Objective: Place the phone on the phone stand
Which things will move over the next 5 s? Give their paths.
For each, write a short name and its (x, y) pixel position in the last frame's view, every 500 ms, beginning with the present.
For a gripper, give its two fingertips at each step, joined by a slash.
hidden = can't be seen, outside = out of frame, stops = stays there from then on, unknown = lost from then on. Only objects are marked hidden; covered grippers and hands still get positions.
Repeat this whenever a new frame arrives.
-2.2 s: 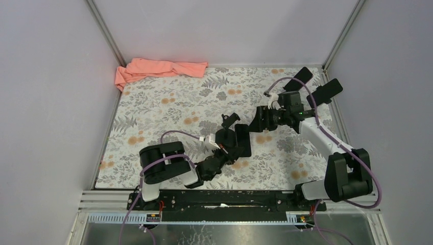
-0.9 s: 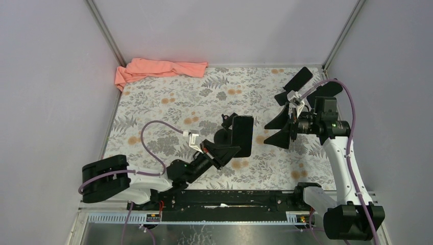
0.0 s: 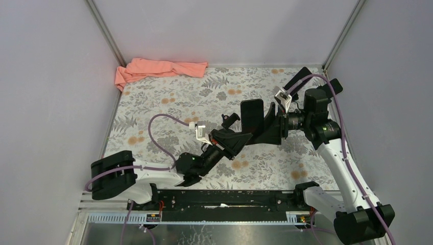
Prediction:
black smartphone: (252, 120) (253, 122) (253, 125) (253, 127) (252, 128) (251, 126) (256, 121) (262, 117) stops
left gripper: (252, 133)/(251, 136) (247, 126)/(248, 131) (240, 117)/(244, 126) (249, 121)/(249, 124) (250, 124)/(250, 127) (249, 123)/(249, 126) (238, 119)/(239, 127) (226, 116)/(229, 128) (230, 116)/(232, 123) (231, 115)/(232, 119) (231, 112)/(230, 116)
right gripper: (260, 125)/(254, 142) (258, 131)/(254, 142) (255, 138)/(254, 142) (255, 139)/(254, 142) (260, 128)/(255, 144) (255, 136)/(252, 142) (258, 134)/(256, 138) (262, 130)/(261, 133) stops

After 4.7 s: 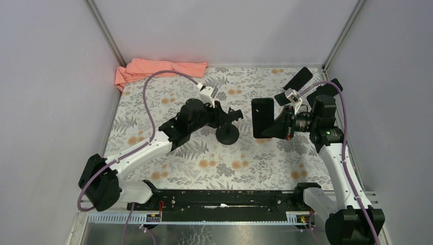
black smartphone: (263, 118) (263, 118) (262, 117) (256, 116) (246, 122) (240, 127) (238, 129) (231, 127) (215, 129) (210, 141) (210, 145)
left gripper: (231, 114)/(231, 118) (230, 111)/(230, 115) (229, 108)/(228, 112) (224, 108)/(224, 113) (220, 109)/(223, 119) (224, 114)/(227, 122) (234, 120)/(234, 123) (228, 119)/(228, 122) (212, 122)/(212, 125) (207, 136)/(207, 138) (208, 140)/(207, 143)
right gripper: (262, 131)/(261, 134) (262, 131)/(261, 134) (262, 130)/(261, 133) (258, 128)/(257, 132) (251, 133)/(250, 137) (246, 137)/(245, 141) (244, 139)/(243, 143) (243, 132)/(243, 142) (238, 122)/(250, 130) (230, 112)/(244, 120) (228, 108)/(236, 115)

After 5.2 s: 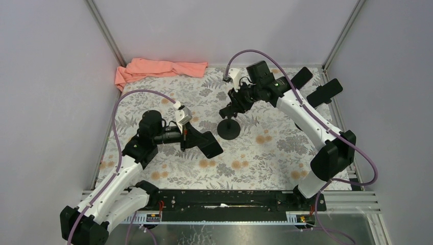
black smartphone: (210, 145) (210, 145) (211, 145) (213, 145) (215, 145) (216, 146) (218, 146) (219, 146) (236, 147) (249, 148) (251, 143)
black round-base phone stand: (229, 122) (234, 124) (236, 126) stops
left gripper: (208, 140)/(207, 143) (208, 140)/(207, 143) (209, 140)/(208, 143) (210, 139)/(209, 142) (212, 139)/(211, 142) (214, 139)/(213, 141) (216, 139)/(215, 141) (218, 139)/(217, 141) (235, 140)/(234, 143) (246, 139)/(245, 145) (243, 135)/(243, 149)
right gripper: (229, 108)/(234, 114) (233, 109)/(238, 114) (238, 109)/(246, 113) (241, 109)/(254, 113) (240, 110)/(247, 115) (241, 111)/(244, 117) (248, 108)/(246, 119) (254, 104)/(247, 121) (252, 130)/(255, 142) (251, 147)/(258, 154) (252, 144)/(252, 147)

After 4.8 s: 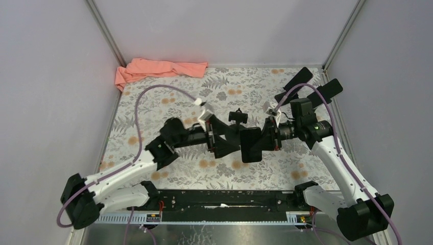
black smartphone: (251, 145) (251, 140) (252, 138) (250, 142) (248, 144) (250, 140) (253, 124) (253, 109) (254, 106) (254, 112) (252, 127)
left gripper: (241, 133)/(240, 148) (247, 139)/(249, 151) (251, 144)/(254, 154) (248, 146)/(250, 156) (245, 148)/(247, 158) (239, 141)/(242, 152) (227, 124)/(230, 134) (230, 117)/(228, 122) (234, 115)/(233, 119) (224, 114)/(230, 123) (231, 126)/(239, 137)
right gripper: (252, 146)/(252, 149) (252, 141)/(252, 144) (255, 132)/(252, 142) (254, 128)/(250, 145) (247, 134)/(246, 145) (249, 136)/(248, 139) (252, 121)/(252, 124) (252, 106)/(253, 109) (253, 103)/(254, 107) (254, 108)/(255, 112) (249, 123)/(250, 126)

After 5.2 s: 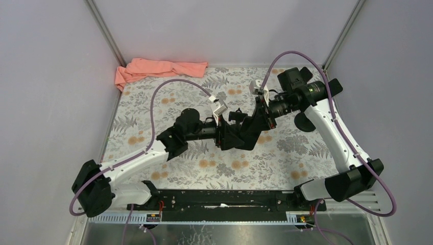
black smartphone: (250, 133) (246, 137) (244, 132) (244, 129) (244, 130) (245, 132) (246, 133) (245, 135) (224, 143) (218, 142) (212, 142)
left gripper: (240, 132)/(245, 143) (244, 144)/(244, 147) (244, 141)/(244, 144) (244, 132)/(244, 137) (242, 115)/(245, 124) (247, 125)/(247, 128) (246, 126)/(246, 129) (247, 128)/(247, 131) (226, 139)/(225, 141) (219, 139)/(219, 142) (213, 140)/(212, 143)
right gripper: (246, 129)/(246, 132) (248, 125)/(248, 141) (248, 131)/(248, 140) (248, 136)/(247, 140) (249, 137)/(248, 141) (250, 139)/(249, 142) (251, 138)/(249, 143) (252, 131)/(250, 144) (253, 118)/(252, 138) (249, 120)/(256, 133) (244, 122)/(259, 129)

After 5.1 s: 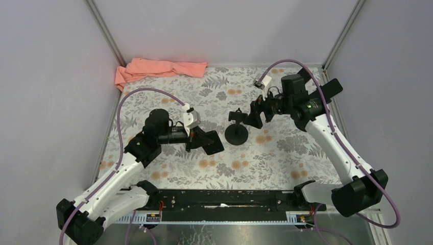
black smartphone: (211, 142) (211, 142) (210, 142) (210, 142) (210, 142) (210, 142) (210, 142) (219, 137) (235, 127) (243, 123) (246, 122)
left gripper: (212, 140)/(212, 143) (212, 140)/(212, 142) (212, 139)/(212, 142) (212, 139)/(212, 142) (212, 139)/(212, 142) (212, 139)/(212, 142) (212, 139)/(212, 142) (220, 134)/(220, 137) (235, 123)/(234, 126) (243, 119)/(242, 122) (247, 119)/(246, 121)
right gripper: (244, 122)/(260, 129) (243, 118)/(253, 124) (243, 113)/(246, 119) (244, 112)/(248, 118) stops

